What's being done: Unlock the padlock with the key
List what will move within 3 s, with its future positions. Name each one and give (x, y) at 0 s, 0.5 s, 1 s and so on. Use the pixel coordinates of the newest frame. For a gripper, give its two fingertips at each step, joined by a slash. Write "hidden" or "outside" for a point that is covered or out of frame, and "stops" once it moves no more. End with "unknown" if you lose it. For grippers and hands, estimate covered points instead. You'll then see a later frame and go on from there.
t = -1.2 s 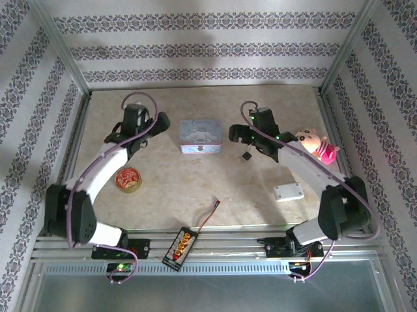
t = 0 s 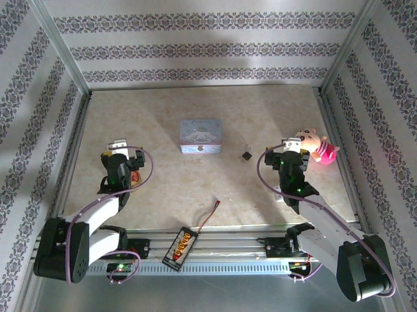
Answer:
robot's left gripper: (112, 151)/(136, 148) (119, 148)/(142, 147) (126, 143)/(148, 144) stops
robot's right gripper: (273, 148)/(298, 150) (278, 147)/(303, 150) (278, 149)/(302, 152) (275, 148)/(298, 150) (273, 139)/(296, 141) (268, 140)/(290, 140) (268, 140)/(290, 140)

